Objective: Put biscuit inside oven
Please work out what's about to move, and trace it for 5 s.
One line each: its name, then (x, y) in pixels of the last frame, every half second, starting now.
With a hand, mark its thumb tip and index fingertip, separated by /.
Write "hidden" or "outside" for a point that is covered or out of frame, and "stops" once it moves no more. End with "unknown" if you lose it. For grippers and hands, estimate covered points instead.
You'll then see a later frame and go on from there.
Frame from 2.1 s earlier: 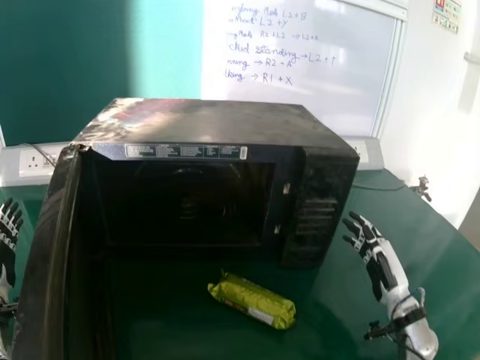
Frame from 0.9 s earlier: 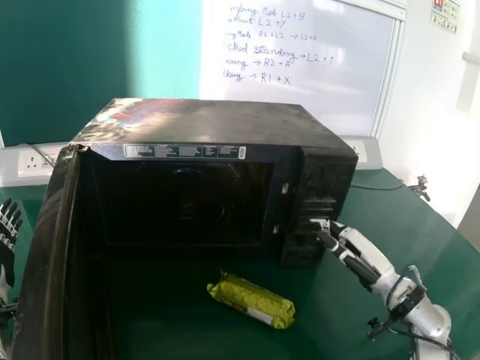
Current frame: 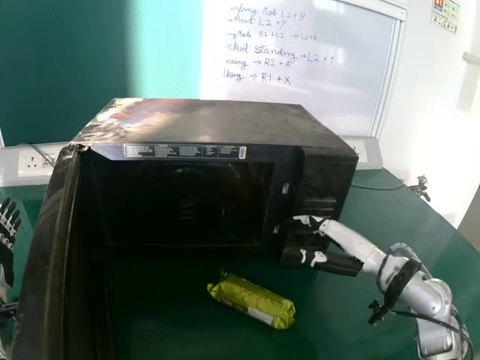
yellow-green biscuit packet: (252, 301) (252, 301) (252, 301) (252, 301) (252, 301) (252, 301) (252, 301) (252, 301) (253, 301) (257, 302) (264, 305)
black microwave oven door: (64, 268) (64, 268) (64, 268) (64, 268) (64, 268) (64, 268) (64, 268) (65, 268) (66, 268) (69, 268) (78, 268)
right robot hand: (283, 256)/(283, 221) (267, 274)/(270, 234) (251, 297)/(259, 254) (246, 305)/(257, 261) (246, 308)/(258, 268) (248, 314)/(259, 278) (245, 322)/(256, 285) (242, 322)/(255, 284) (240, 317)/(254, 281) (239, 313)/(253, 279) (244, 314)/(259, 281)

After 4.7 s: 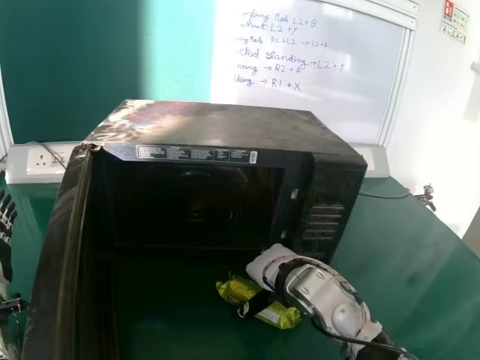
yellow-green biscuit packet: (259, 302) (268, 306) (278, 310) (281, 313) (278, 313) (277, 313) (277, 313) (278, 311) (280, 309) (277, 311) (264, 317)
black microwave oven door: (71, 268) (82, 268) (93, 270) (98, 270) (97, 271) (97, 271) (97, 271) (97, 271) (97, 271) (92, 268) (90, 268)
right robot hand: (239, 313)/(253, 278) (247, 315)/(263, 283) (258, 319)/(275, 288) (265, 326)/(282, 293) (266, 330)/(282, 295) (264, 330)/(280, 295) (262, 330)/(279, 295) (262, 321)/(279, 293) (262, 313)/(280, 291) (259, 316)/(278, 292) (245, 321)/(265, 295)

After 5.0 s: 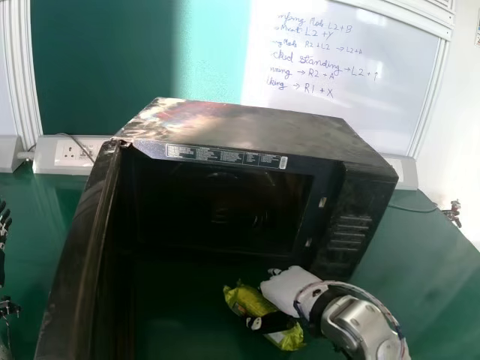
yellow-green biscuit packet: (264, 317) (253, 298) (242, 279) (232, 260) (226, 253) (220, 243) (220, 234) (220, 229) (217, 223) (214, 218) (213, 211)
right robot hand: (245, 321)/(265, 295) (234, 301)/(254, 275) (223, 282)/(242, 254) (212, 262)/(231, 233) (207, 254)/(227, 226) (203, 243)/(224, 218) (203, 233)/(224, 211) (204, 227)/(225, 208) (202, 220)/(224, 204) (200, 215)/(222, 200) (198, 207)/(220, 194)

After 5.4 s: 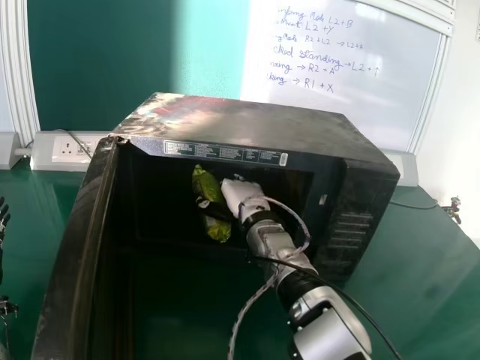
yellow-green biscuit packet: (211, 204) (211, 202) (211, 200) (211, 202) (211, 207) (211, 212) (211, 217) (211, 222) stops
right robot hand: (197, 200)/(220, 188) (197, 198)/(220, 187) (197, 196)/(220, 185) (197, 198)/(220, 186) (195, 203)/(219, 192) (195, 208)/(220, 196) (195, 211)/(222, 198) (195, 215)/(223, 201) (197, 214)/(224, 194) (198, 213)/(225, 187) (204, 222)/(227, 191)

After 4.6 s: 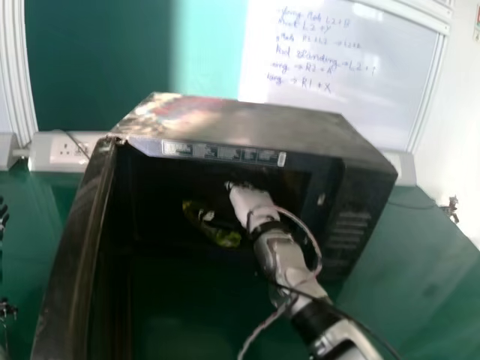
black microwave oven door: (86, 265) (86, 265) (86, 265) (86, 266) (86, 267) (85, 267) (85, 267) (84, 267) (83, 267) (87, 268) (107, 272)
left robot hand: (0, 229)/(1, 196) (0, 229)/(2, 198) (0, 229)/(3, 199) (0, 230)/(4, 200) (0, 231)/(5, 200) (0, 231)/(6, 201) (1, 227)/(9, 198) (7, 227)/(17, 198) (32, 244)/(50, 211) (57, 258)/(81, 224) (81, 263)/(105, 236)
right robot hand: (199, 213)/(225, 186) (205, 224)/(228, 193) (211, 236)/(231, 200) (255, 231)/(261, 200) (299, 226)/(291, 201) (338, 219)/(319, 198) (369, 231)/(358, 210) (393, 241)/(388, 220) (394, 241)/(388, 221) (394, 240)/(387, 221) (391, 239)/(384, 221)

